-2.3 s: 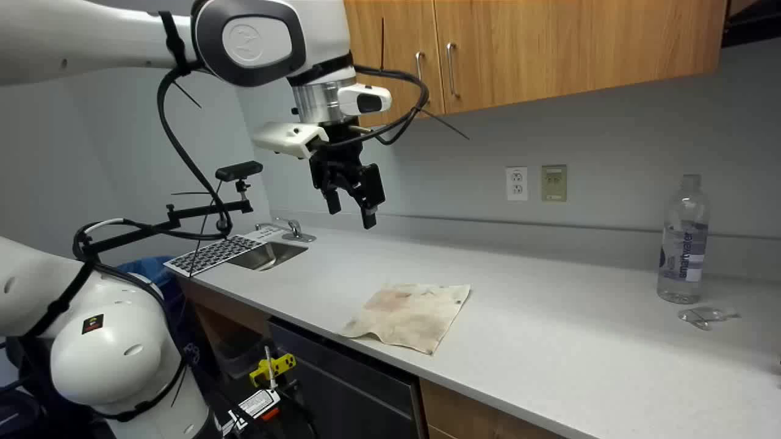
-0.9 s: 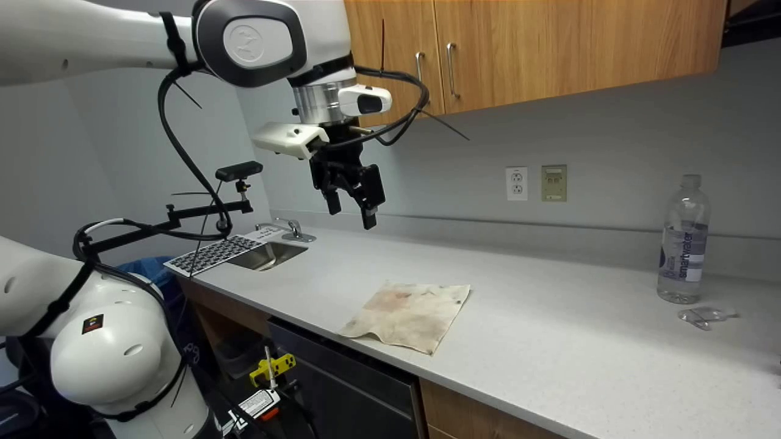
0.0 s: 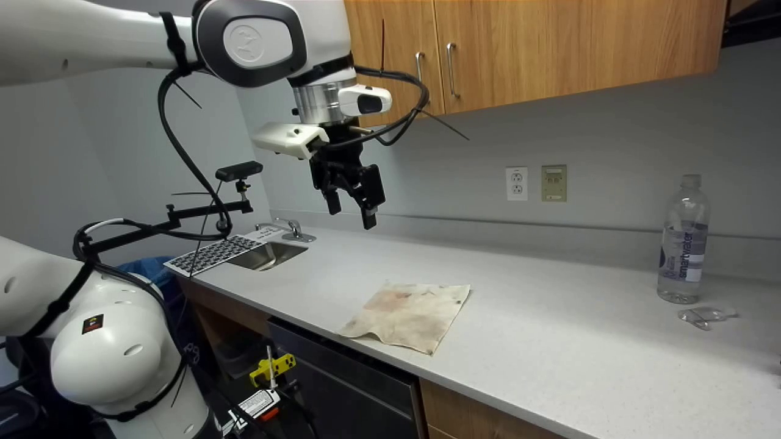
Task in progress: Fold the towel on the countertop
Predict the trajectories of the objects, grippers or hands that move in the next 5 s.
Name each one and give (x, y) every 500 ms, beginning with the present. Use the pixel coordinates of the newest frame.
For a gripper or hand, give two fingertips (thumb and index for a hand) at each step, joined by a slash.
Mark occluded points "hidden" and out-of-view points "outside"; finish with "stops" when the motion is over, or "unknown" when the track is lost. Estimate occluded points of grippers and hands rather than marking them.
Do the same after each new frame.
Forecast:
gripper: (371, 227)/(339, 214) (371, 227)/(339, 214) (370, 227)/(338, 215) (368, 232)/(336, 220) (367, 233)/(336, 221) (373, 240)/(342, 228) (376, 245)/(345, 236) (376, 247)/(346, 238) (388, 255)/(361, 241) (405, 270)/(379, 254) (418, 277)/(390, 264)

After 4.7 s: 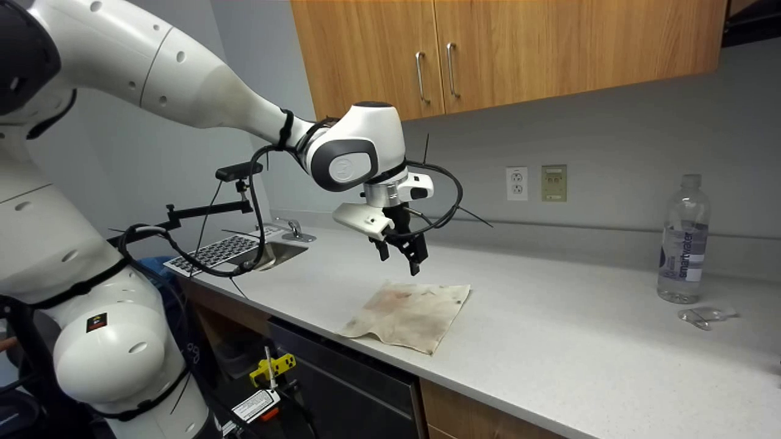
gripper: (415, 273)/(387, 261) (418, 277)/(389, 265) (420, 296)/(392, 286) (426, 316)/(399, 304) (427, 322)/(401, 309) (425, 328)/(399, 314) (435, 345)/(414, 327) (438, 354)/(421, 333) (432, 360)/(419, 338) (431, 359)/(422, 343) (429, 355)/(428, 353)

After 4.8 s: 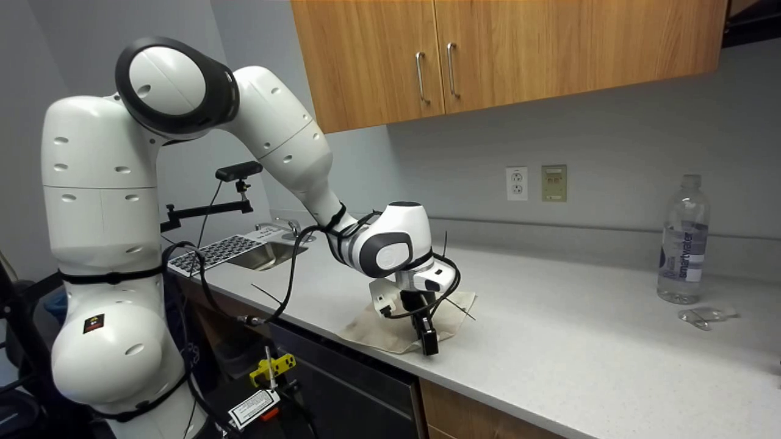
stained beige towel: (408, 318) (407, 318) (404, 316) (404, 313) (404, 311) (401, 310) (398, 309) (394, 307) stops
human hand: outside outside (4, 257)/(24, 271) (7, 260)/(43, 268) (7, 259)/(52, 265) (9, 255)/(48, 254) (5, 238)/(35, 237) (9, 236)/(44, 233) (22, 248)/(56, 242) (29, 248)/(63, 240) (23, 235)/(56, 226)
gripper: (429, 357)/(425, 350) (430, 350)/(430, 350) (420, 329)/(420, 329) (416, 308)/(416, 308) (416, 309)/(416, 309) (404, 310)/(404, 310) (399, 307)/(399, 307) (391, 299)/(391, 299) stops

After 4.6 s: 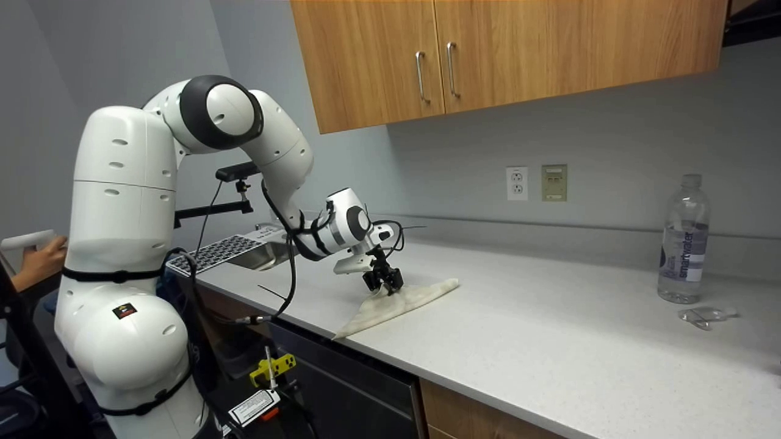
human hand: (31, 248)/(65, 239) (21, 232)/(54, 223) (11, 217)/(44, 208) (2, 206)/(30, 198) outside outside outside outside outside outside outside
gripper: (392, 296)/(392, 296) (393, 294)/(390, 294) (397, 294)/(382, 294) (383, 283)/(362, 282) (377, 286)/(356, 284) (375, 314)/(354, 309) (368, 327)/(349, 318) (351, 339)/(333, 327) (341, 345)/(324, 330) (344, 342)/(327, 327) (342, 347)/(327, 334)

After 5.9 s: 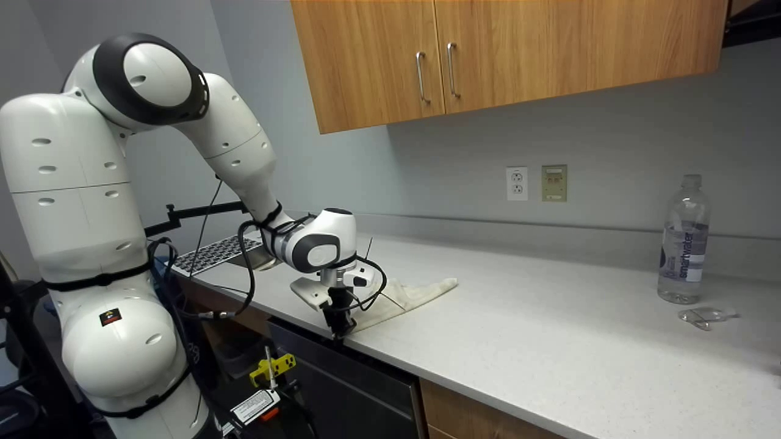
gripper: (339, 344)/(338, 344) (338, 356)/(337, 356) (335, 360)/(335, 359) (344, 328)/(344, 328) (366, 293)/(365, 293) (382, 273)/(382, 273) (389, 265)/(388, 265) (391, 261)/(391, 261) stops

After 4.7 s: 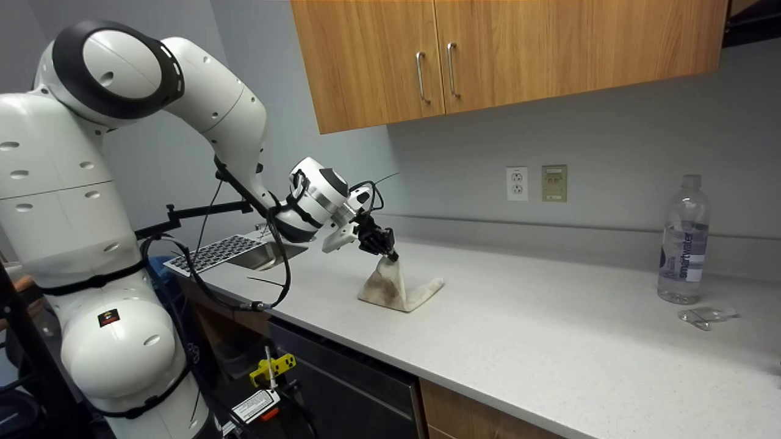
gripper: (396, 258)/(395, 258) (396, 258)/(395, 258) (396, 258)/(395, 258) (401, 259)/(401, 259) (413, 262)/(413, 262) (416, 270)/(416, 270) (425, 270)/(416, 272) (429, 263)/(409, 268) (422, 260)/(401, 264) (412, 248)/(389, 253) (402, 232)/(380, 239)

